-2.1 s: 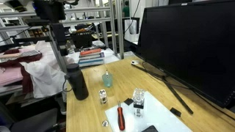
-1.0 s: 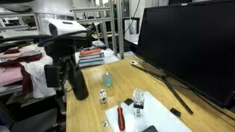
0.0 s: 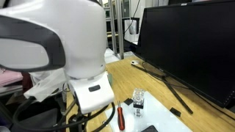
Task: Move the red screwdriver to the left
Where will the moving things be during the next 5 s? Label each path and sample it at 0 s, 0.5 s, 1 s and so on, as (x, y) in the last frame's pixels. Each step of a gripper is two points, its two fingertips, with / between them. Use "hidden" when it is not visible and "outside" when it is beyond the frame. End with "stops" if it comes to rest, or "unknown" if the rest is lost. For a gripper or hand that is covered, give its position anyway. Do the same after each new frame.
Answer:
red screwdriver: hidden hidden hidden hidden hidden hidden hidden (109, 129) (103, 108) (98, 89) (95, 83)
gripper: (84, 131)/(96, 107) (86, 131)/(98, 108) outside/(106, 116) outside/(111, 129) outside outside outside outside/(111, 130) (102, 113)/(104, 107) (99, 90)/(98, 86) (98, 86)/(96, 82)

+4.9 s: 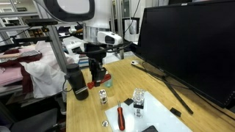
red screwdriver: (95, 83) (98, 84) (101, 81) (110, 78) (121, 80) (126, 84) (126, 87) (125, 89) (125, 90) (124, 93) (123, 93)
gripper: (98, 86)/(95, 82) (103, 86)/(99, 83) (103, 85)/(99, 82) (114, 77)/(110, 75) (125, 81)/(120, 80) (128, 86)/(124, 85) (129, 89)/(124, 88) (127, 92)/(123, 91) (127, 92)/(122, 91) (127, 93)/(121, 91) (133, 90)/(120, 86)

